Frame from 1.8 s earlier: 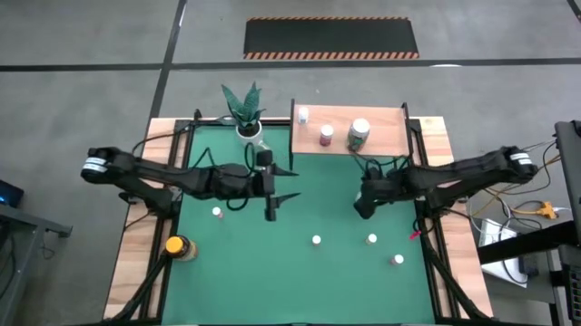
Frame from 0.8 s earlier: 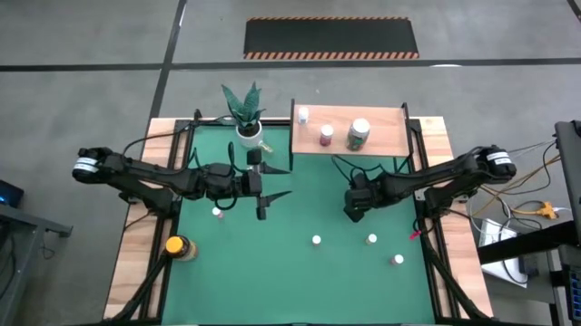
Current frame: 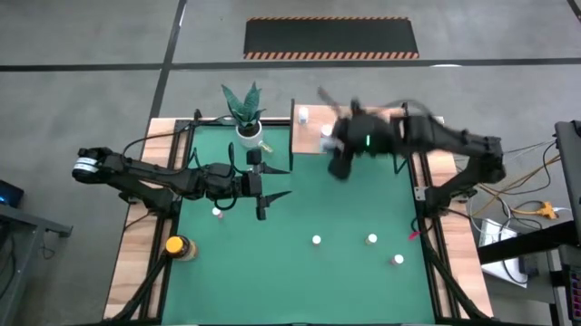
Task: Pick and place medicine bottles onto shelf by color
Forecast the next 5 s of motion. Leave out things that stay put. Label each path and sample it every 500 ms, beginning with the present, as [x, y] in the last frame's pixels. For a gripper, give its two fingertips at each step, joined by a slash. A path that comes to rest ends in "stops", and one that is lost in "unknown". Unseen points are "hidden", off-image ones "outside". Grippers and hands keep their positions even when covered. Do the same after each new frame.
small white medicine bottle: [330, 145] hidden hidden hidden hidden [384, 115] stops
robot's left gripper: [290, 173]/[291, 190] [290, 173]/[291, 190] [289, 174]/[291, 191] [289, 174]/[291, 190] [289, 174]/[291, 190] [289, 174]/[291, 191] [289, 177]/[290, 193] [288, 192]/[289, 208] [236, 195]/[246, 202] [211, 206]/[222, 211] [215, 210]/[220, 213]
robot's right gripper: [326, 145]/[329, 138] [368, 90]/[374, 87] [380, 103]/[386, 100] [382, 114]/[389, 111] [377, 112]/[387, 108] [375, 112]/[383, 108] [361, 162]/[363, 153] [351, 217]/[349, 209] [347, 232]/[344, 224] stops

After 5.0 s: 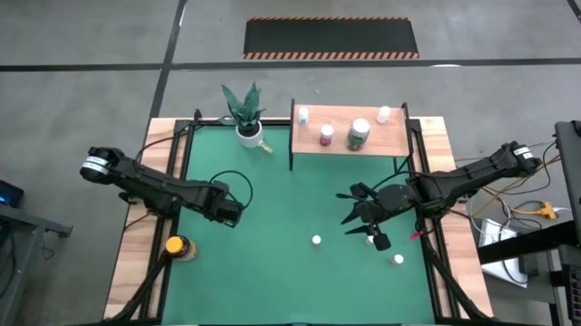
robot's left gripper: [215, 210]/[220, 213] [249, 211]/[253, 215] [278, 216]/[280, 222] [280, 214]/[282, 221] [278, 209]/[280, 222] [278, 214]/[279, 229] [266, 244]/[267, 251] [253, 232]/[254, 234] [257, 229]/[258, 230] [258, 218]/[259, 220] [258, 217]/[259, 219]
robot's right gripper: [345, 233]/[342, 226] [345, 233]/[341, 226] [344, 233]/[341, 226] [344, 233]/[341, 226] [335, 220]/[334, 212] [307, 226]/[307, 216] [304, 225]/[303, 215] [288, 217]/[289, 204] [285, 221]/[287, 207] [282, 223]/[284, 210] [276, 226]/[277, 213]

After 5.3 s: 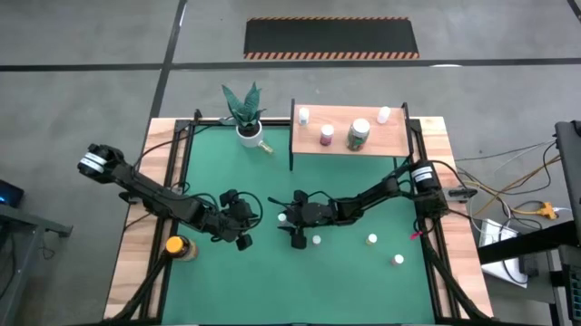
pink bottle with white cap: [282, 219] [284, 219] [308, 203] [347, 176] [370, 164] [372, 165] [382, 155] [391, 145] [396, 143] [390, 141] [386, 141]
robot's left gripper: [258, 217]/[259, 219] [258, 216]/[259, 217] [267, 210]/[267, 212] [277, 205]/[278, 207] [277, 190]/[277, 192] [275, 186]/[276, 188] [275, 185]/[275, 187] [275, 184]/[275, 186] [273, 182]/[274, 184] stops
robot's right gripper: [277, 226]/[277, 214] [278, 223]/[278, 217] [293, 209]/[293, 204] [349, 166]/[351, 162] [367, 165]/[371, 163] [362, 170]/[366, 167] [367, 151]/[371, 149] [387, 142]/[392, 141] [390, 141]/[395, 140] [384, 138]/[388, 137] [382, 139]/[387, 138]

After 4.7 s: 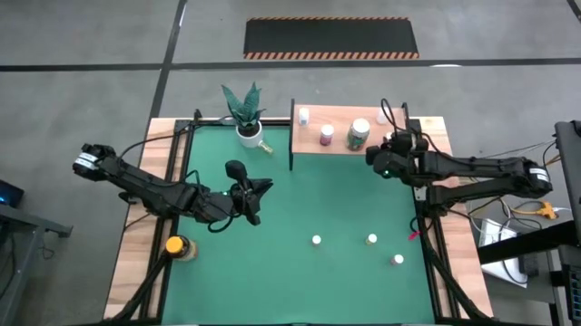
robot's right gripper: [384, 137]/[389, 136] [380, 139]/[388, 138] [377, 135]/[387, 133] [384, 133]/[387, 131] [392, 131]/[392, 131] [386, 134]/[386, 134] [386, 136]/[386, 136] [386, 126]/[386, 126] [393, 122]/[393, 122] [397, 119]/[397, 119] [375, 145]/[375, 145]

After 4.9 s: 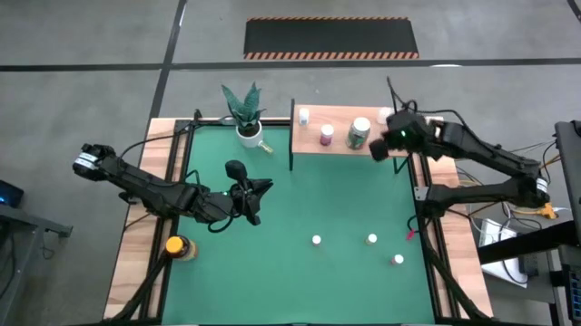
yellow bottle with white cap: [371, 240] [371, 240] [371, 240] hidden hidden hidden hidden hidden [346, 226] hidden hidden
robot's right gripper: [381, 133]/[381, 133] [365, 192]/[365, 192] [364, 218]/[364, 218] [366, 231]/[372, 227] [367, 241]/[376, 235] [368, 242]/[375, 237] [370, 242]/[374, 238] [370, 246]/[374, 242] [353, 240]/[356, 234] [349, 160]/[353, 154] [378, 111]/[384, 107]

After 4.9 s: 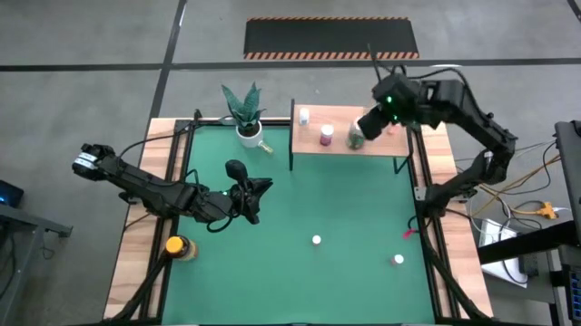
robot's right gripper: [371, 113]/[376, 109] [381, 109]/[387, 105] [382, 115]/[388, 111] [382, 128]/[387, 124] [375, 130]/[380, 126] [373, 127]/[379, 122] [375, 123]/[381, 118] [382, 123]/[387, 119] [377, 134]/[382, 130] [373, 130]/[374, 129] [375, 117]/[377, 116]

